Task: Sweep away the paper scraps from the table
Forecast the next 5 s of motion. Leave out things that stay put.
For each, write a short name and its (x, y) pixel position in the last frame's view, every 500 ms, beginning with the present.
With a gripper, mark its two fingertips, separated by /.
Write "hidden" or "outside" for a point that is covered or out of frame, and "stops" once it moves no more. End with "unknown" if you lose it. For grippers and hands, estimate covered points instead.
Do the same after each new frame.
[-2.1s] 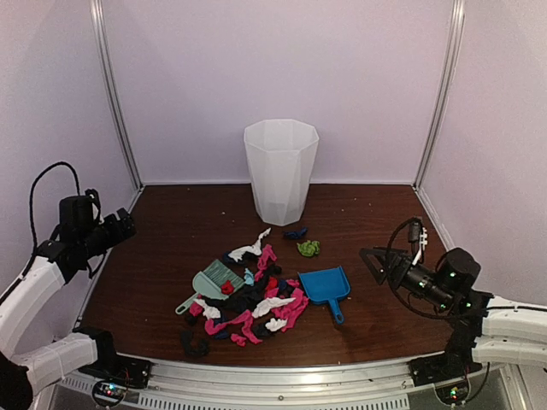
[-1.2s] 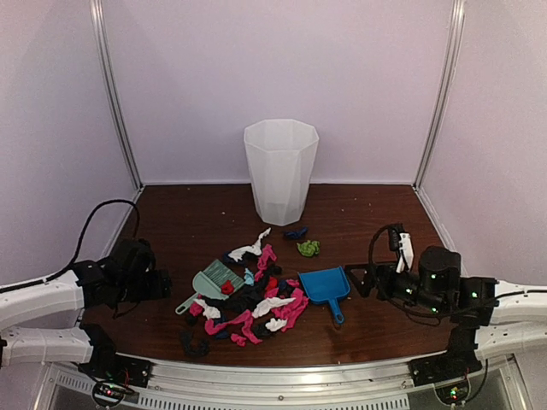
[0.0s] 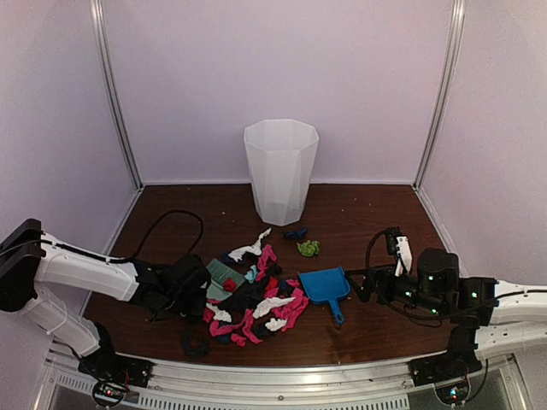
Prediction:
mint green hand brush: (218, 284) (207, 281) (203, 280) (202, 278) (217, 262) (268, 263) (297, 274) (307, 281) (309, 283) (309, 286) (316, 278)
robot's left gripper: (191, 300)/(204, 302) (184, 299)/(196, 301) (186, 298)/(200, 300) (187, 295)/(195, 296) (195, 276)/(202, 278) (247, 284)/(254, 290) (271, 290)/(277, 297) (278, 297)/(283, 304) (281, 298)/(287, 306) (281, 300)/(286, 307) (275, 285)/(294, 311)
robot's right gripper: (345, 275)/(370, 271) (344, 276)/(369, 271) (343, 278)/(368, 273) (342, 277)/(366, 272) (335, 279)/(356, 273) (323, 293)/(338, 284) (310, 299)/(321, 295) (315, 291)/(320, 290) (314, 293)/(316, 292) (311, 299)/(312, 299) (316, 293)/(316, 293)

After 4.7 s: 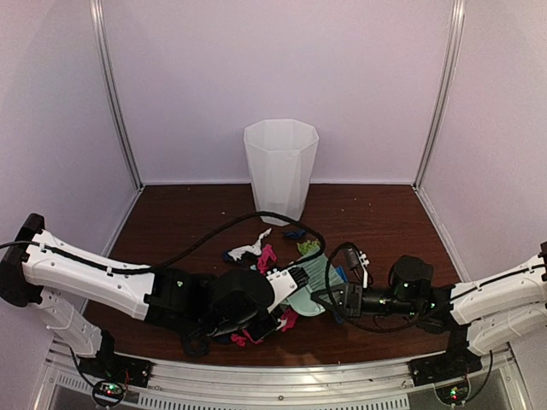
mint green hand brush: (309, 286) (322, 272) (335, 259) (339, 249) (334, 247) (326, 252) (324, 253) (323, 252) (323, 250) (300, 242) (244, 236)
robot's left gripper: (280, 299)/(286, 307) (264, 275)/(292, 309) (218, 253)/(256, 273) (238, 250)/(268, 268) (264, 260)/(282, 277) (285, 256)/(297, 268) (297, 261)/(305, 268) (298, 264)/(304, 270) (301, 264)/(302, 265) (290, 264)/(292, 264) (224, 251)/(226, 251)
robot's right gripper: (312, 298)/(312, 298) (322, 290)/(323, 289) (347, 273)/(347, 272) (346, 263)/(345, 262) (343, 261)/(341, 261) (336, 266)/(335, 266) (333, 267)/(331, 266) (333, 266)/(331, 266) (333, 265)/(331, 265) (334, 265)/(322, 259) (327, 252)/(340, 248)

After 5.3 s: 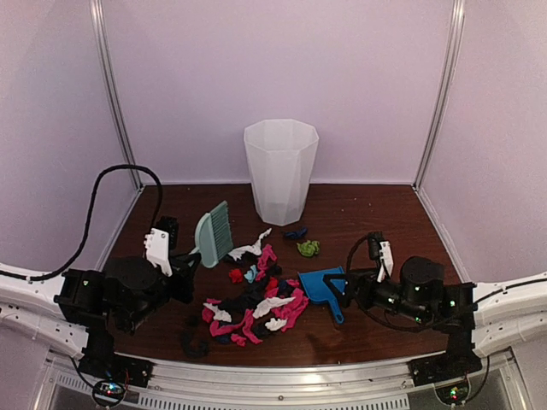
mint green hand brush: (211, 238) (195, 242) (192, 248) (204, 258) (236, 278) (248, 288) (244, 279) (259, 286) (266, 278) (274, 270) (285, 272)
blue dustpan: (326, 289) (326, 289) (326, 289) (326, 289) (326, 289) (346, 287) (334, 302) (315, 323) stops
large pink paper scrap: (292, 308) (292, 308) (292, 308) (292, 308) (292, 308) (288, 296) (279, 286) (286, 288) (288, 289) (291, 290) (297, 292)
white paper scrap: (272, 305) (272, 305) (272, 305) (272, 305) (272, 305) (267, 288) hidden hidden hidden hidden hidden
small white paper scrap: (276, 325) (276, 325) (276, 325) (276, 325) (274, 325) (269, 314) (256, 304) (262, 308) (265, 310) (268, 313) (269, 315)
long pink paper strip: (238, 326) (238, 326) (238, 326) (238, 326) (238, 326) (234, 322) hidden hidden hidden hidden (238, 311)
small red paper scrap: (235, 276) (235, 276) (235, 276) (235, 276) hidden hidden hidden hidden hidden hidden (227, 263)
light blue paper scrap: (250, 274) (250, 274) (250, 274) (250, 274) hidden (251, 272) hidden hidden hidden hidden (238, 257)
robot's left gripper: (196, 255)/(198, 256) (183, 258)/(185, 258) (178, 264)/(180, 264) (182, 267)/(184, 268) (216, 284)/(218, 286) (237, 296)/(239, 297) (227, 282)/(229, 283) (245, 295)/(247, 297) (252, 297)/(254, 299) (256, 273)/(258, 275) (278, 279)/(279, 280)
robot's right gripper: (324, 278)/(347, 274) (319, 310)/(348, 304) (326, 314)/(344, 309) (326, 312)/(341, 309) (332, 310)/(338, 308) (353, 307)/(359, 307) (351, 320)/(356, 318) (334, 346)/(339, 342) stops

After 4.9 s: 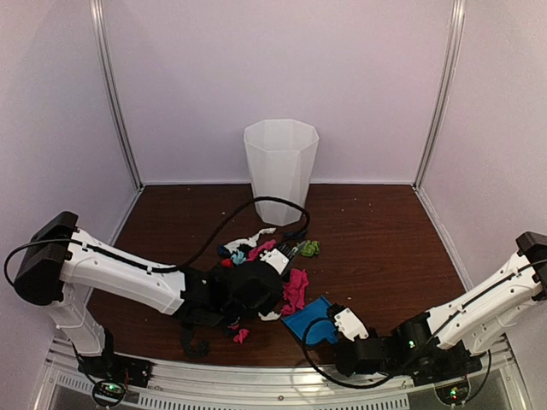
mint green hand brush: (281, 268) (296, 284) (298, 289) (256, 269) (258, 275) (261, 283) (268, 292) (266, 290) (275, 298) (283, 308) (277, 302)
blue dustpan: (314, 325) (311, 318) (313, 314) (309, 318) (301, 322) (292, 326) (293, 321) (298, 330) (302, 322) (305, 320) (309, 314)
large pink paper scrap: (294, 290) (305, 295) (311, 311) (306, 318) (298, 322) (290, 327) (290, 322) (295, 333) (297, 324) (300, 324) (303, 318)
white paper scrap: hidden hidden hidden (267, 290) (269, 293) (272, 295) (281, 301) (285, 299) (290, 308) hidden (303, 297)
small white paper scrap: (269, 315) hidden (272, 315) (268, 315) (267, 315) (265, 315) (266, 311) (265, 312) (272, 316) (284, 323) (285, 317)
robot's left gripper: (273, 276)/(275, 277) (283, 292)/(285, 294) (279, 294)/(281, 296) (243, 279)/(245, 280) (235, 279)/(237, 280) (245, 290)/(247, 291) (253, 300)/(255, 301) (251, 297)/(253, 298) (259, 304)/(261, 306) (265, 312)/(267, 313) (261, 308)/(263, 309)
robot's right gripper: (332, 348)/(337, 345) (329, 341)/(334, 338) (330, 337)/(335, 334) (329, 343)/(334, 340) (320, 356)/(324, 352) (316, 355)/(320, 351) (316, 346)/(321, 343) (324, 352)/(328, 348) (327, 341)/(332, 337) (323, 338)/(327, 334) (322, 334)/(327, 331)

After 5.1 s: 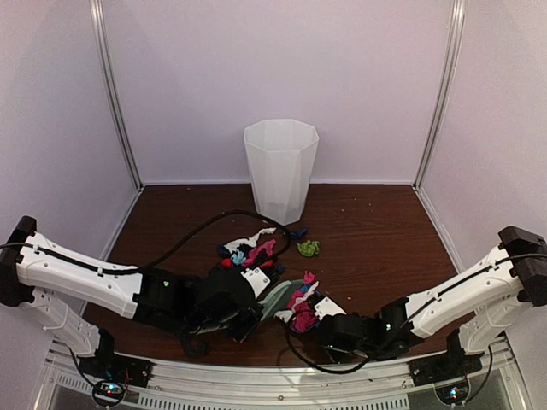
mint green hand brush: (276, 301) (275, 297) (270, 291) (264, 287) (256, 281) (252, 281) (238, 276) (227, 270) (223, 267) (224, 268) (223, 271)
blue dustpan: (309, 313) (308, 306) (305, 299) (305, 292) (306, 284) (305, 279) (299, 264) (297, 231) (280, 175) (256, 130) (263, 124)
large pink paper scrap: (303, 317) (302, 311) (301, 305) (304, 297) (308, 289) (309, 285) (307, 270) (305, 237) (289, 176) (265, 128) (270, 124)
white paper scrap: (303, 297) (299, 289) (295, 284) (294, 279) (298, 273) (299, 268) (297, 253) (296, 219) (276, 165) (255, 117) (260, 115)
small white paper scrap: (285, 315) (286, 311) (285, 307) (285, 299) (288, 292) (289, 286) (285, 271) (282, 235) (264, 174) (242, 125) (253, 118)
robot's left gripper: (260, 307)/(261, 308) (256, 303)/(258, 304) (254, 298)/(255, 299) (247, 296)/(249, 298) (234, 288)/(236, 289) (233, 290)/(234, 291) (219, 286)/(221, 288) (210, 280)/(212, 281) (210, 277)/(212, 278) (210, 278)/(212, 280) (209, 282)/(211, 283)
robot's right gripper: (323, 334)/(328, 331) (321, 331)/(326, 328) (316, 326)/(320, 323) (316, 321)/(321, 318) (319, 315)/(324, 313) (319, 312)/(324, 309) (315, 300)/(321, 297) (316, 268)/(322, 266) (296, 204)/(302, 203) (271, 150)/(276, 150) (274, 145)/(279, 146)

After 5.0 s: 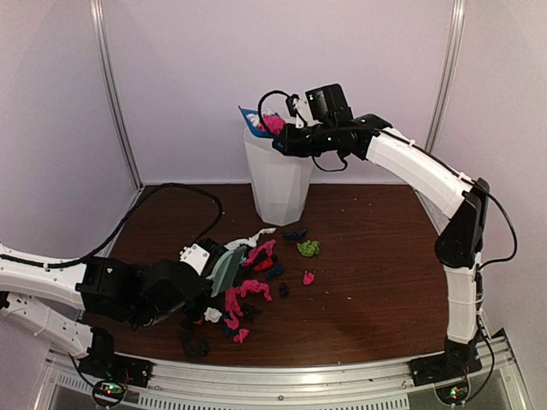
mint green hand brush: (223, 271) (226, 275) (225, 274) (225, 274) (224, 273) (224, 274) (227, 274) (231, 275) (235, 275) (256, 284) (243, 278)
blue dustpan: (263, 125) (252, 105) (256, 102) (259, 91) (257, 88) (249, 95) (274, 147) (303, 204) (333, 262) (343, 286) (336, 314)
large pink paper scrap: (271, 125) (262, 107) hidden hidden hidden hidden hidden hidden hidden hidden hidden
white paper scrap: (261, 116) (251, 96) hidden hidden hidden hidden hidden hidden hidden hidden hidden
small white paper scrap: (253, 120) (248, 96) hidden hidden hidden hidden hidden hidden hidden hidden hidden
long pink paper strip: (242, 297) (242, 297) (242, 297) (242, 297) (242, 297) (242, 297) (244, 297) (246, 297) (248, 296) (272, 301) (272, 301)
robot's left gripper: (209, 282)/(211, 283) (212, 284)/(213, 285) (209, 283)/(211, 284) (207, 282)/(209, 283) (206, 282)/(208, 283) (206, 283)/(208, 284) (209, 284)/(210, 285) (213, 286)/(215, 287) (218, 286)/(220, 287) (245, 288)/(247, 289) (226, 273)/(228, 274)
robot's right gripper: (274, 145)/(279, 146) (261, 123)/(264, 126) (261, 115)/(263, 119) (263, 108)/(262, 113) (263, 99)/(262, 104) (259, 112)/(261, 117) (296, 174)/(300, 176) (337, 255)/(342, 254) (349, 293)/(355, 291) (359, 312)/(364, 310) (359, 337)/(364, 334)

